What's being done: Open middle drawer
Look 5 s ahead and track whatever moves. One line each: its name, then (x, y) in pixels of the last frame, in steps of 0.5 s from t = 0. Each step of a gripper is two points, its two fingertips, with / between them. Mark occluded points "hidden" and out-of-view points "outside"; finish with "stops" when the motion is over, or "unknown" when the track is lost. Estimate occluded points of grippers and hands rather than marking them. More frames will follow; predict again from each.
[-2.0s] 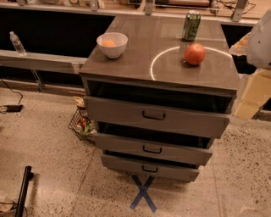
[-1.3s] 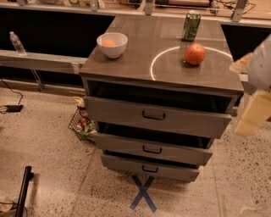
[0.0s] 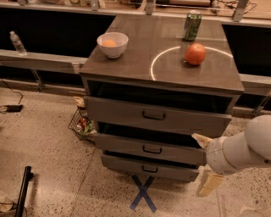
robot gripper: (192, 135)/(200, 195) (194, 134)/(201, 194) (195, 141)/(201, 198) (194, 152)/(199, 202) (190, 156)/(195, 201) (183, 151)/(187, 192) (180, 147)/(184, 183) (183, 136)/(184, 176) (185, 134)/(186, 173) (184, 136)/(186, 175) (182, 139)/(184, 172)

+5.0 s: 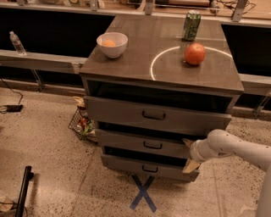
grey drawer with black handle: (153, 142) (153, 144) (152, 148) (152, 150) (152, 153) stops
robot gripper: (182, 139)/(184, 172) (183, 143)/(183, 163) (183, 149)/(183, 160) (184, 152)/(184, 161) (185, 156)/(185, 165) (185, 151)/(189, 177) (187, 146)/(195, 183) (188, 158)/(191, 176) (187, 162)/(188, 167) (185, 157)/(186, 162) (184, 155)/(185, 159)

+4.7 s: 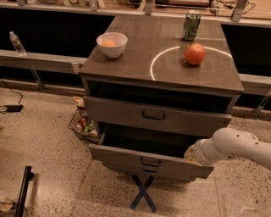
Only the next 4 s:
grey drawer with black handle: (152, 153) (152, 153) (151, 153) (151, 155) (151, 156) (151, 161) (150, 166) (149, 171) (148, 174)
robot gripper: (184, 156)/(185, 161) (184, 154)/(185, 158) (183, 155)/(185, 159) (183, 157)/(184, 161) (182, 159)/(184, 162) (181, 169)/(183, 173) (181, 181)/(183, 185) (181, 191)/(184, 194) (182, 196)/(185, 200)

